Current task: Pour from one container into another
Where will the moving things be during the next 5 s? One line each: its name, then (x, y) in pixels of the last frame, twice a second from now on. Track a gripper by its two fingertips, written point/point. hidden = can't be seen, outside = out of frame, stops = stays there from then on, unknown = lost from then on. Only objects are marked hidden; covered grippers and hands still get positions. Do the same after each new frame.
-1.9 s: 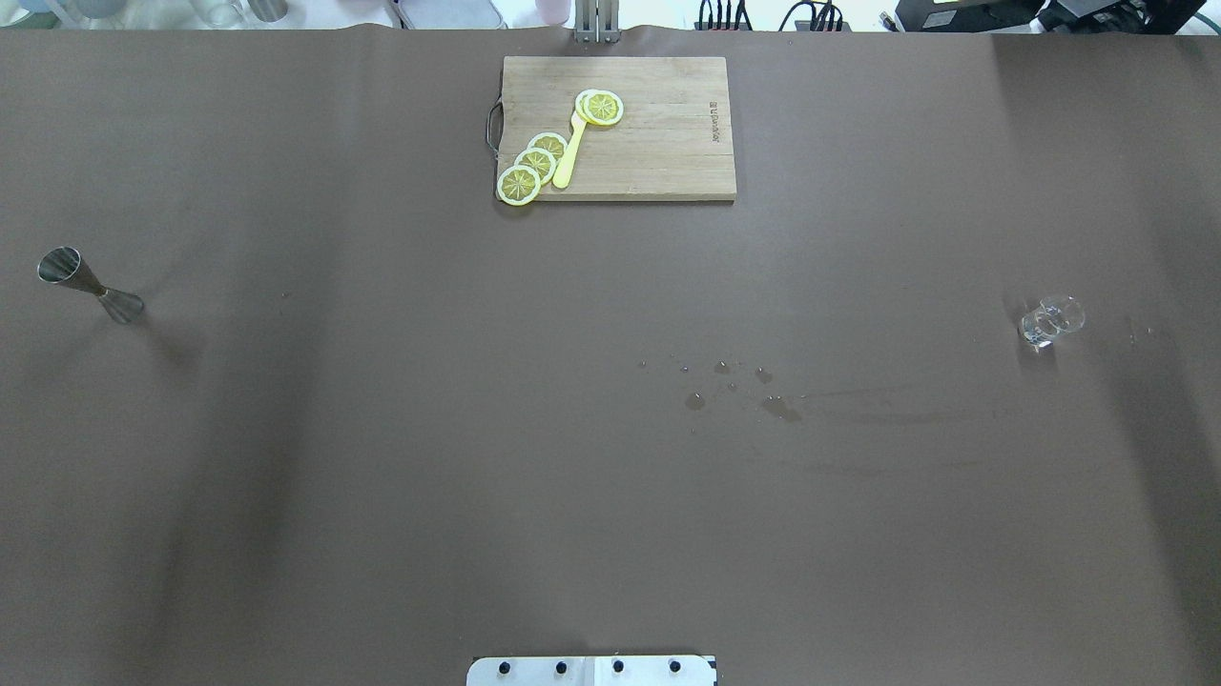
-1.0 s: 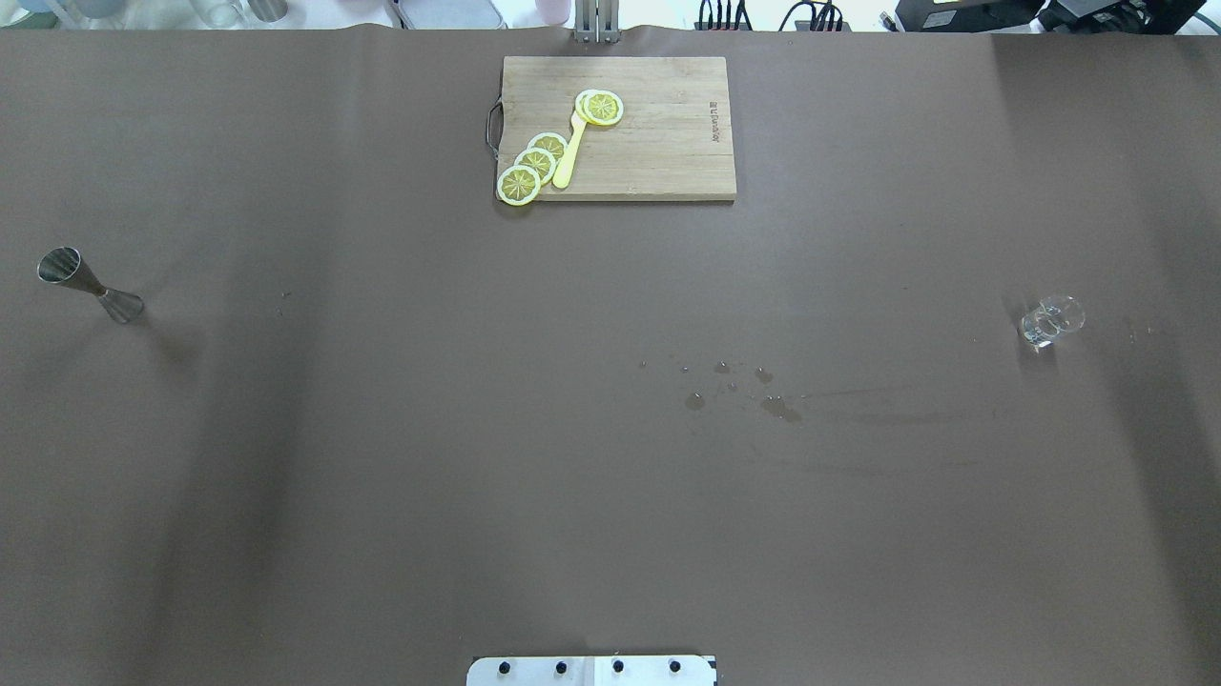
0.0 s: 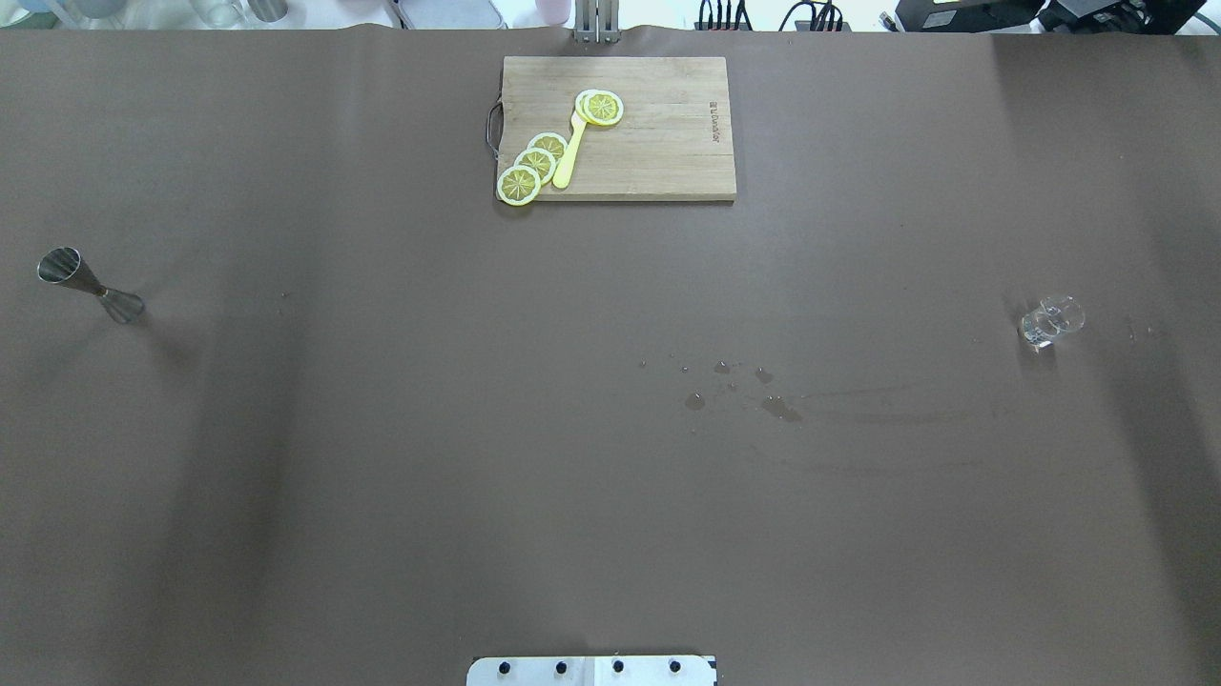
robot's left gripper: outside outside outside outside outside outside outside outside/(10, 163) outside/(70, 200) outside/(59, 244) outside/(66, 255)

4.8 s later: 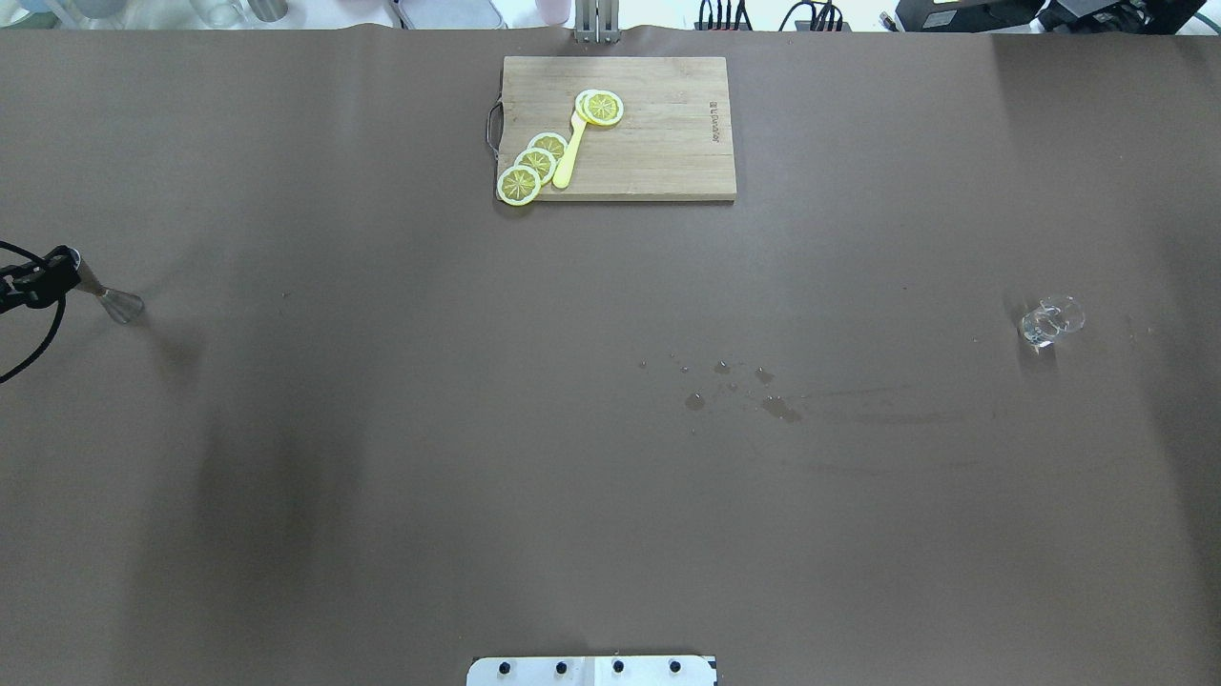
robot's left gripper: outside/(66, 253) outside/(68, 254) (21, 273)/(99, 255) (50, 281)/(124, 262) (49, 294)/(121, 275) (44, 301)/(116, 282) (50, 305)/(121, 286) (56, 305)/(126, 286) (53, 295)/(123, 274) (63, 289)/(125, 269) (79, 279)/(116, 267)
robot's right gripper: outside outside (1204, 370)/outside (1109, 337)/(1142, 295) (1059, 335)/(1093, 294) (1041, 340)/(1073, 298) (1039, 344)/(1069, 300) (1036, 340)/(1064, 294) (1039, 332)/(1070, 285) (1021, 337)/(1053, 291) (1022, 343)/(1053, 298)

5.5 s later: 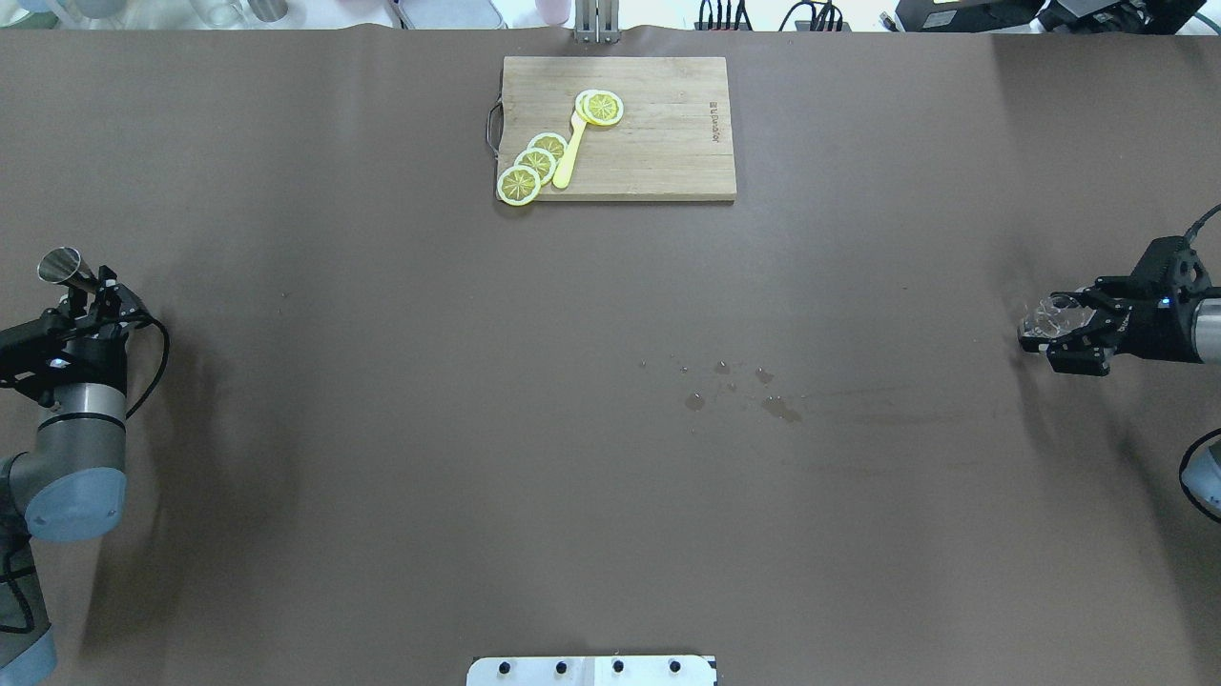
steel jigger: (92, 286) (90, 284) (91, 279) (92, 268) (101, 255) (165, 264) (242, 271) (344, 264) (451, 256) (531, 248) (572, 247)
small clear glass cup: (1053, 322) (1053, 322) (1053, 322) (1053, 322) (1039, 319) (970, 286) (903, 255) (861, 243) (827, 247) (798, 255) (771, 266)
robot's left gripper: (82, 278)/(110, 269) (87, 276)/(106, 270) (94, 273)/(110, 268) (98, 262)/(115, 257) (111, 246)/(127, 242) (172, 263)/(190, 261) (253, 283)/(271, 286) (347, 283)/(363, 291) (452, 270)/(464, 284) (528, 265)/(536, 281) (561, 265)/(566, 281)
robot's right gripper: (1021, 342)/(1049, 301) (1020, 339)/(1044, 304) (1020, 337)/(1040, 307) (1022, 334)/(1038, 310) (1016, 329)/(1030, 301) (956, 297)/(969, 269) (862, 272)/(874, 242) (824, 264)/(835, 231) (806, 279)/(817, 244) (778, 289)/(791, 254) (753, 295)/(765, 259)

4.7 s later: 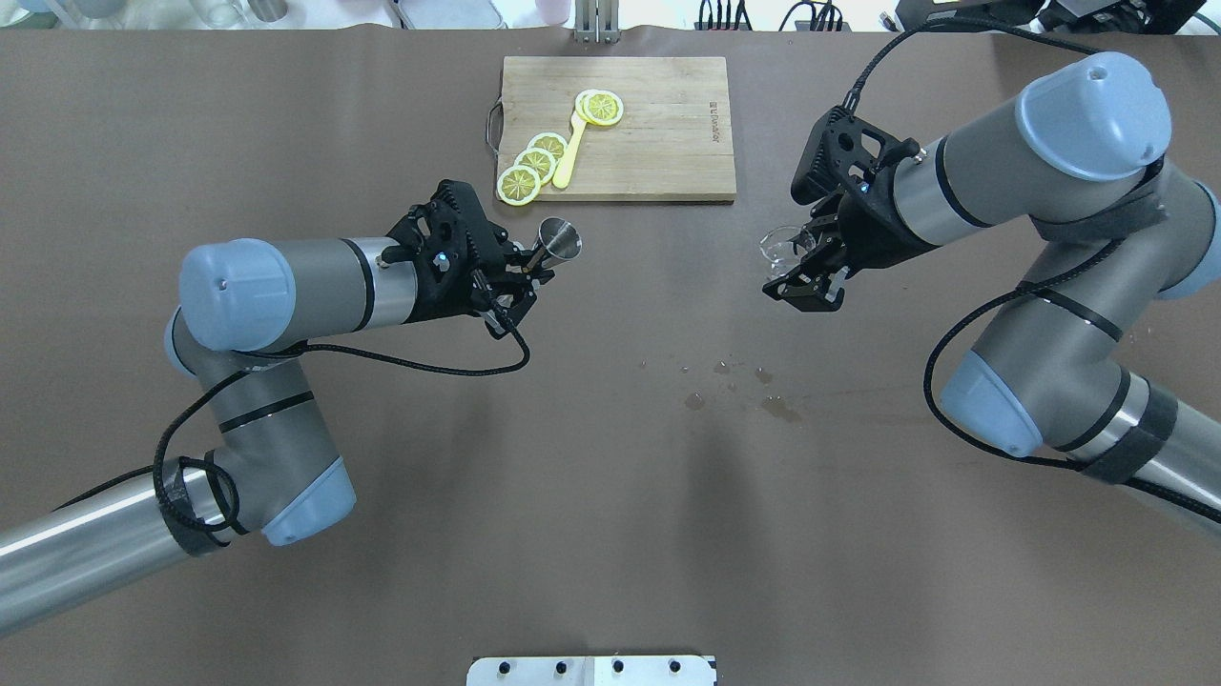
steel jigger: (555, 246) (581, 248) (609, 250) (637, 255) (664, 293) (687, 321) (694, 332) (695, 334) (696, 339) stops
small clear glass cup: (788, 257) (762, 271) (755, 286) (748, 288) (738, 285) (733, 293) (733, 319) (737, 340) (738, 350) (739, 359) (745, 364)
robot's left gripper: (543, 261)/(550, 277) (572, 263)/(575, 279) (600, 264)/(602, 279) (629, 270)/(631, 286) (657, 305)/(659, 321) (678, 334)/(680, 350) (685, 343)/(687, 359) (686, 345)/(688, 362) (689, 352)/(690, 369) stops
robot's right gripper: (769, 293)/(781, 257) (746, 302)/(758, 266) (746, 323)/(759, 286) (739, 324)/(754, 287) (729, 318)/(744, 282) (727, 330)/(742, 295) (727, 349)/(741, 313) (728, 366)/(742, 330) (733, 373)/(746, 337) (731, 390)/(744, 353) (740, 396)/(752, 359)

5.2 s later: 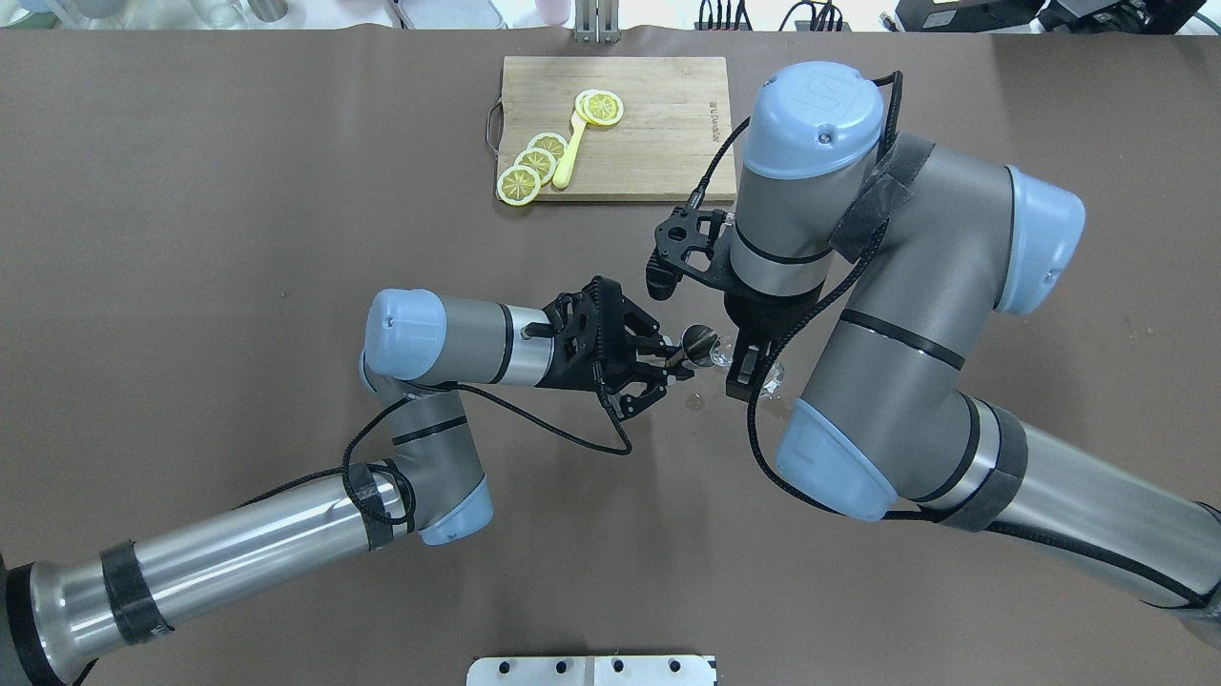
steel jigger: (698, 347) (698, 347) (699, 347) (700, 347) (700, 347) (700, 347) (702, 347) (704, 347) (700, 341) (682, 323) (663, 304)
small clear glass cup: (748, 366) (749, 363) (747, 360) (745, 358) (740, 355) (734, 350) (748, 340) (767, 328) (806, 320) (893, 318) (979, 317)
robot's left gripper: (690, 359)/(691, 375) (691, 358)/(693, 375) (693, 359)/(694, 375) (693, 360)/(695, 377) (694, 360)/(695, 377) (694, 360)/(695, 377) (694, 360)/(695, 377) (694, 360)/(696, 377) (703, 356)/(705, 373) (709, 343)/(711, 361) (684, 313)/(686, 332)
robot's right gripper: (743, 397)/(756, 360) (742, 392)/(755, 355) (740, 391)/(754, 354) (740, 392)/(754, 356) (739, 392)/(754, 356) (737, 390)/(751, 353) (740, 386)/(754, 349) (759, 376)/(771, 338) (794, 359)/(804, 320) (876, 349)/(885, 310) (963, 350)/(972, 311)

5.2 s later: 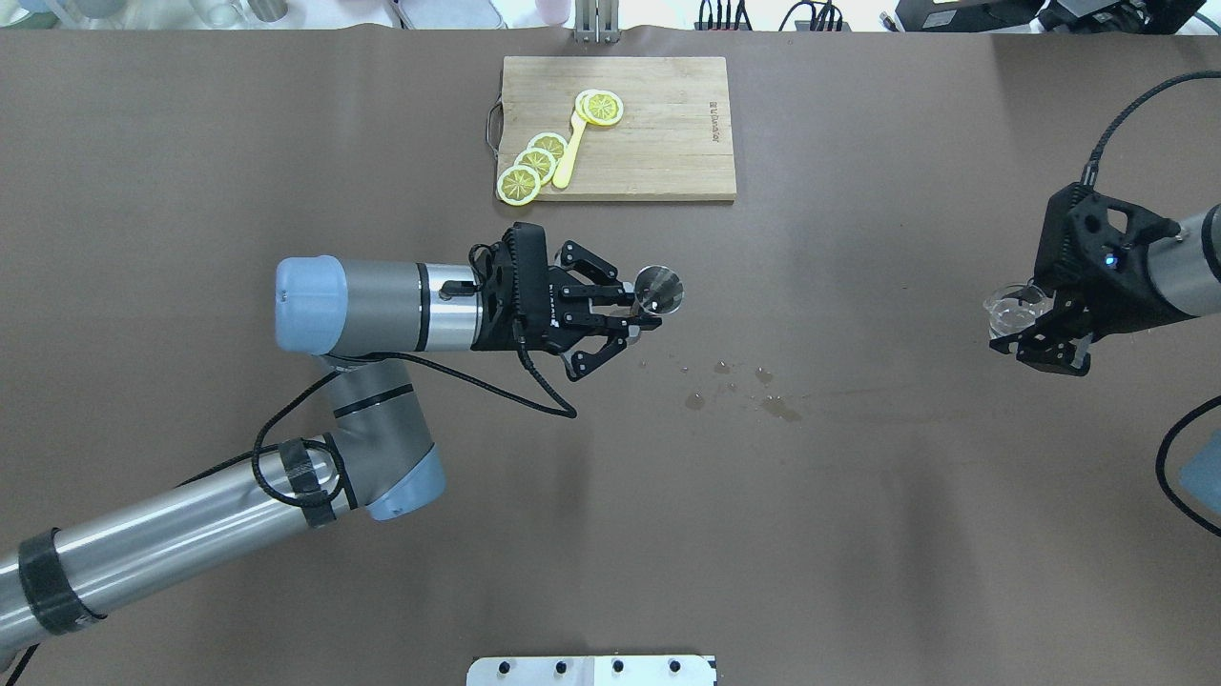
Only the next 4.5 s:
steel jigger: (654, 295) (576, 275) (496, 274) (414, 263) (319, 262) (263, 264) (251, 257) (240, 249) (253, 238) (261, 232)
small clear glass cup: (1019, 316) (1085, 302) (1105, 315) (1105, 320) (1099, 316) (1085, 311) (1072, 314) (1059, 318) stops
robot's left gripper: (657, 305)/(660, 324) (585, 281)/(590, 299) (507, 277)/(515, 294) (427, 262)/(439, 277) (337, 255)/(352, 267) (281, 260)/(299, 268) (257, 258)/(276, 264) (241, 246)/(261, 249) (269, 234)/(288, 234) (272, 230)/(290, 227)
robot's right gripper: (995, 345)/(1003, 306) (1057, 326)/(1071, 291) (1073, 336)/(1090, 306) (1074, 338)/(1090, 311) (1069, 330)/(1086, 303) (1055, 321)/(1071, 295) (1042, 323)/(1057, 296) (1029, 330)/(1044, 303) stops

